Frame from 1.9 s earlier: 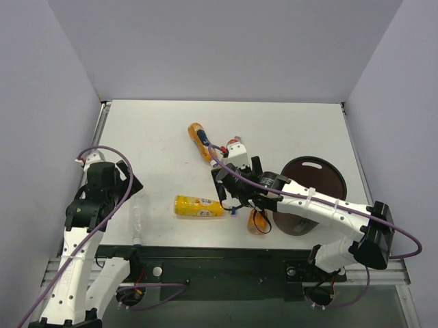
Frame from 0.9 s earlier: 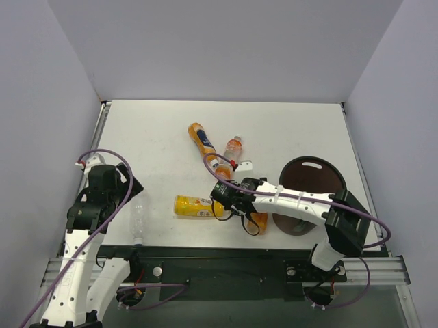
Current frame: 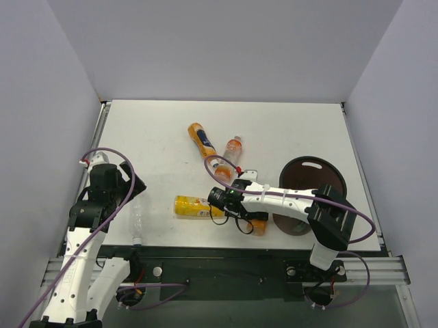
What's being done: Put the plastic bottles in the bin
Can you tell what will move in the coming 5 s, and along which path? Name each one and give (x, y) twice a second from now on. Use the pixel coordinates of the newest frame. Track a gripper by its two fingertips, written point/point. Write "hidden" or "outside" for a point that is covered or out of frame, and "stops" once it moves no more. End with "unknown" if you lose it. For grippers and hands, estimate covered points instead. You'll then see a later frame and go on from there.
small orange bottle: (257, 221) (244, 217) (243, 214) (242, 213) (238, 213) (236, 212) (236, 211) (237, 211) stops
robot's right gripper: (238, 211)/(262, 214) (226, 211)/(251, 213) (231, 206)/(255, 209) (234, 204)/(257, 210) (227, 208)/(250, 212) (222, 209)/(245, 212) (225, 209)/(247, 213) (229, 205)/(250, 209) (234, 203)/(253, 207) stops

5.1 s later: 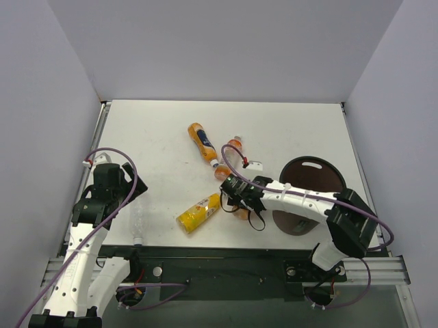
small orange bottle: (240, 208) hidden hidden hidden hidden hidden (303, 202) hidden hidden hidden hidden
yellow bottle with blue cap: (201, 211) (201, 211) (201, 211) (201, 211) (201, 211) (201, 211) (198, 218) (201, 207) (227, 183) (282, 167) (304, 183)
robot's right gripper: (236, 200)/(250, 202) (257, 148)/(275, 151) (316, 158)/(335, 164) (297, 161)/(325, 167) (223, 171)/(247, 167) (201, 187)/(223, 187) (193, 204)/(213, 209) (195, 206)/(203, 207) (232, 134)/(243, 134) (317, 127)/(329, 132) (319, 148)/(346, 159)

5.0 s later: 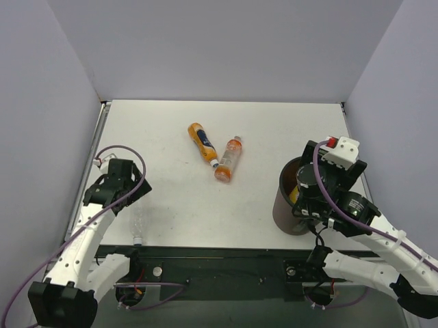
clear empty bottle: (138, 220) (138, 220) (160, 208) (174, 177) (182, 168) (182, 167) (209, 156) (286, 131) (328, 149) hidden hidden
robot's left gripper: (125, 203)/(146, 189) (129, 211)/(149, 199) (153, 202)/(161, 197) (170, 172)/(181, 166) (182, 161)/(190, 156) (182, 162)/(188, 156) (181, 165)/(192, 154) (180, 167)/(192, 157) (183, 171)/(195, 161) (187, 157)/(202, 146) (187, 143)/(205, 133)
robot's right gripper: (319, 148)/(347, 160) (319, 154)/(346, 165) (285, 157)/(312, 160) (201, 175)/(223, 167) (182, 182)/(202, 175) (174, 183)/(189, 179) (186, 176)/(200, 174) (271, 143)/(288, 145) (312, 163)/(329, 167) (314, 166)/(337, 173) (319, 159)/(343, 166)

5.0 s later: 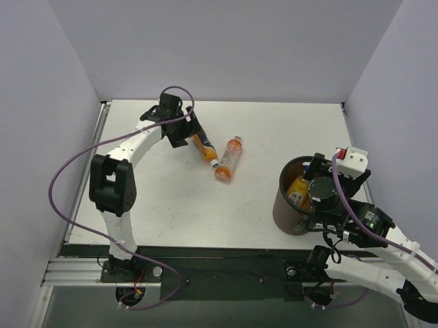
orange bottle with navy label: (203, 144) (203, 146) (199, 138) (266, 116) (300, 151) (309, 147) (318, 160) (306, 192) (308, 193) stops
robot's left gripper: (187, 143)/(204, 133) (193, 145)/(209, 137) (192, 139)/(204, 134) (263, 107)/(274, 110) (299, 150)/(308, 156) (309, 140)/(317, 146) (318, 148)/(332, 159) (293, 143)/(313, 152) (214, 130)/(237, 129) (219, 157)/(240, 162) (226, 161)/(236, 164)
robot's right gripper: (319, 159)/(343, 166) (317, 161)/(341, 168) (317, 161)/(341, 168) (335, 162)/(357, 172) (364, 167)/(385, 180) (364, 168)/(384, 181) (363, 170)/(384, 183) (363, 168)/(383, 181) (343, 163)/(366, 173) stops

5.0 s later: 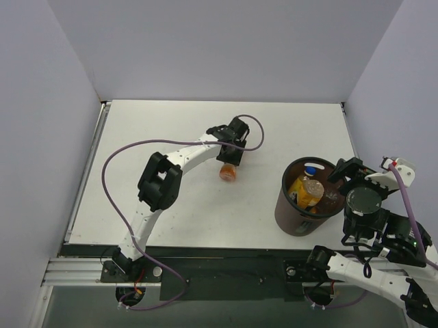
clear bottle with orange label: (231, 160) (233, 133) (235, 149) (233, 151) (252, 152) (307, 154) (316, 156) (321, 156) (335, 173) (332, 180) (327, 181)
robot's left gripper: (226, 161)/(237, 164) (226, 142)/(237, 145) (228, 157)/(237, 161) (227, 157)/(235, 162) (226, 157)/(239, 165) (210, 149)/(225, 157) (211, 154)/(226, 162) (211, 156)/(226, 164) (212, 157)/(226, 164) (214, 161)/(228, 168) (214, 163)/(228, 169)
robot's right gripper: (341, 159)/(364, 170) (294, 134)/(317, 138) (250, 112)/(270, 117) (230, 115)/(240, 119) (238, 117)/(244, 119) (322, 114)/(330, 117) (334, 117)/(343, 121) (344, 116)/(354, 119) (359, 133)/(369, 137) (353, 136)/(363, 140) (348, 139)/(358, 143)

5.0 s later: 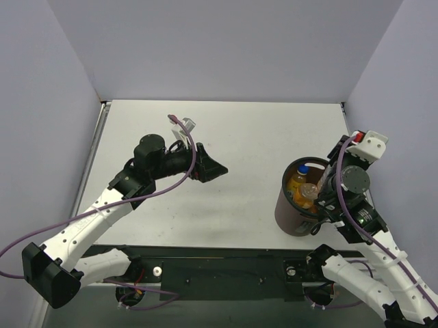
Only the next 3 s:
clear bottle with orange label: (327, 181) (321, 180) (317, 180) (314, 181) (315, 183) (319, 181) (319, 181)
robot's left gripper: (214, 163)/(228, 169) (214, 165)/(227, 171) (213, 164)/(226, 171) (214, 165)/(227, 171) (214, 168)/(227, 174) (190, 164)/(208, 169) (163, 171)/(184, 173)
robot's right gripper: (348, 139)/(358, 143) (353, 141)/(362, 146) (337, 129)/(346, 133) (342, 145)/(350, 150) (344, 135)/(369, 152) (314, 122)/(345, 129) (293, 135)/(323, 138)

